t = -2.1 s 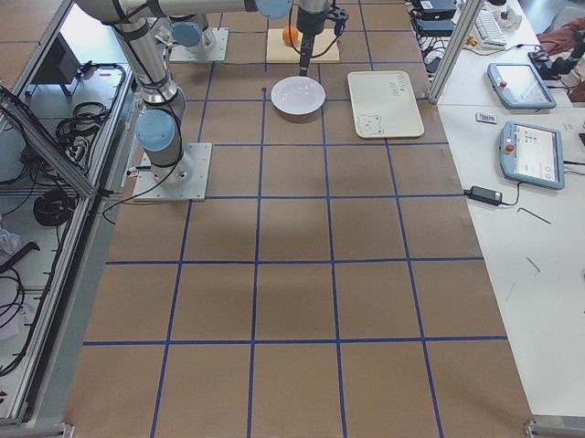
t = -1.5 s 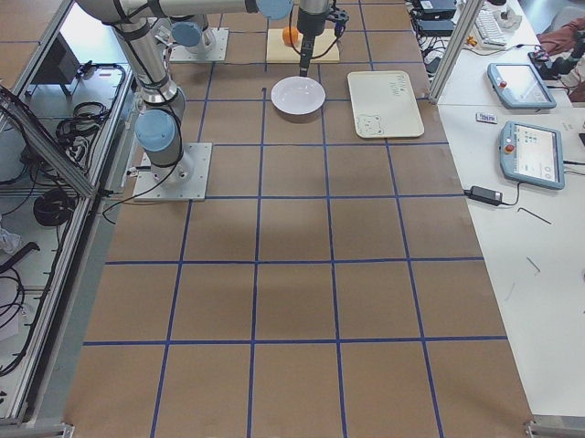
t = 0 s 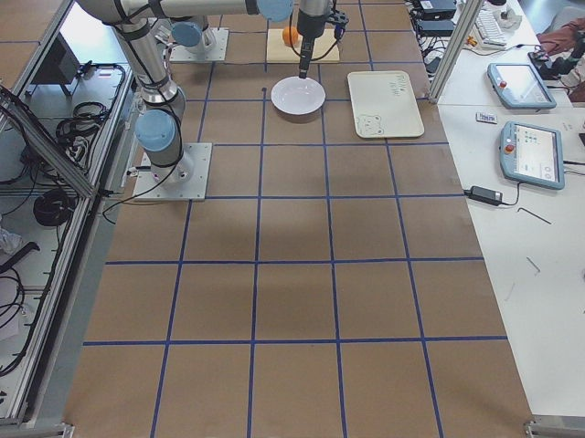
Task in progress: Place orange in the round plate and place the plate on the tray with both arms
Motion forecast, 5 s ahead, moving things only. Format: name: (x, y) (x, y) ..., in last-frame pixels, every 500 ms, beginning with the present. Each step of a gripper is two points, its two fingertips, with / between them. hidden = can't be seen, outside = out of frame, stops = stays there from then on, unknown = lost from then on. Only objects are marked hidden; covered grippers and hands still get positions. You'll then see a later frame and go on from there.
orange: (291, 36) (291, 36) (291, 36) (291, 36) (291, 36) (291, 36) (292, 44) (294, 61) (297, 77) (297, 87) (298, 94)
robot's left gripper: outside outside outside (292, 3)/(295, 15) (286, 18)/(286, 31) (290, 26)/(288, 37) (294, 30)/(293, 39) (299, 42)/(302, 49) (294, 71)/(298, 76) (292, 82)/(296, 88) (304, 47)/(310, 56)
robot's right gripper: (306, 61)/(302, 78) (306, 62)/(303, 78) (306, 62)/(302, 78) (306, 62)/(302, 79) (306, 63)/(302, 79) (306, 63)/(302, 80) (306, 64)/(302, 80) (306, 64)/(303, 80) (307, 67)/(304, 84) (309, 72)/(305, 88) (311, 77)/(307, 94)

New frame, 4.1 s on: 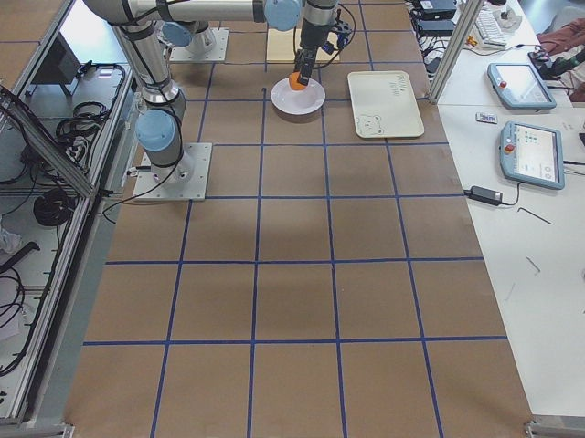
orange: (297, 81) (298, 88) (298, 95) (299, 98) hidden hidden hidden hidden hidden hidden hidden
white round plate: (298, 96) (298, 96) (298, 96) (298, 96) (298, 96) (298, 96) (298, 96) (298, 96) (298, 96) (302, 91) (307, 84)
robot's left gripper: (293, 76)/(297, 82) (293, 78)/(298, 85) (307, 33)/(312, 42) outside outside outside outside outside outside stops
robot's right gripper: (308, 69)/(304, 85) (310, 73)/(305, 89) (313, 78)/(308, 95) (324, 80)/(321, 100) (327, 98)/(326, 119) (319, 103)/(320, 123) (314, 99)/(317, 118) (313, 103)/(316, 119) (313, 107)/(314, 116) (315, 105)/(316, 113) (326, 91)/(326, 94)

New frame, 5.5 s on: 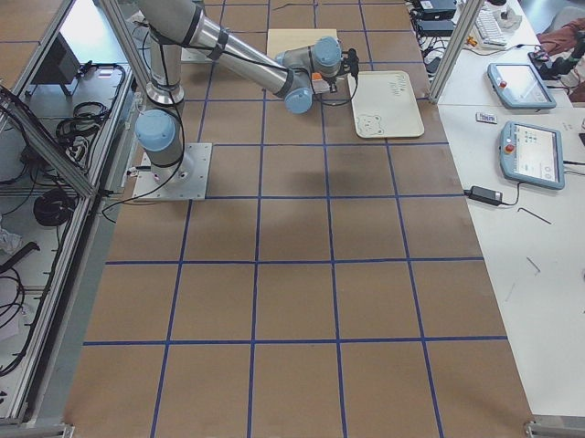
orange: (316, 73) hidden hidden hidden (383, 79) (380, 84) stops
white round plate: (313, 78) hidden hidden hidden (380, 85) (377, 90) stops
robot's right gripper: (332, 80)/(332, 83) (339, 76)/(339, 79) (368, 79)/(368, 81) (397, 86)/(396, 88) (396, 93)/(396, 95) (395, 98)/(394, 100) (392, 100)/(392, 103) (398, 94)/(396, 111) (399, 88)/(397, 112) (371, 80)/(368, 101) (343, 66)/(340, 84)

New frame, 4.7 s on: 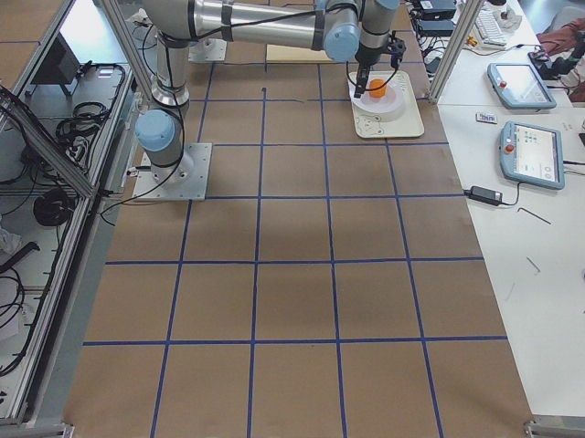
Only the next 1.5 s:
robot's right gripper: (360, 77)/(357, 97) (338, 62)/(335, 79) (332, 58)/(332, 75) (326, 54)/(327, 72)

